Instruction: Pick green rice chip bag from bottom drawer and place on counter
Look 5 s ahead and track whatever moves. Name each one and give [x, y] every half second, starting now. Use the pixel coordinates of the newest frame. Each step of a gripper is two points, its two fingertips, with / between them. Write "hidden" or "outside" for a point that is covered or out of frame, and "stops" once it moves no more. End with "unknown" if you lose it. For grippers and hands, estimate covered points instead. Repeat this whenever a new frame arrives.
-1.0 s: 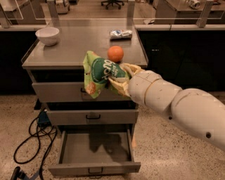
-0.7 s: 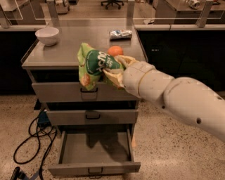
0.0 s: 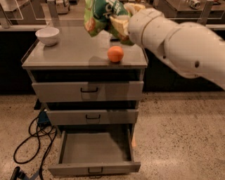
green rice chip bag: [108, 20] [107, 2] [106, 1] [100, 7] [88, 24] [94, 12] [94, 14] [91, 26] [89, 38] [88, 44] [89, 44]
robot gripper: [110, 17]/[117, 10] [110, 0]/[117, 0] [109, 0]/[116, 0] [100, 6]/[105, 4] [86, 22]/[89, 17] [92, 9]/[95, 4] [92, 11]/[95, 6] [90, 24]/[93, 19] [88, 35]/[91, 30] [87, 40]/[90, 35] [86, 40]/[91, 34]

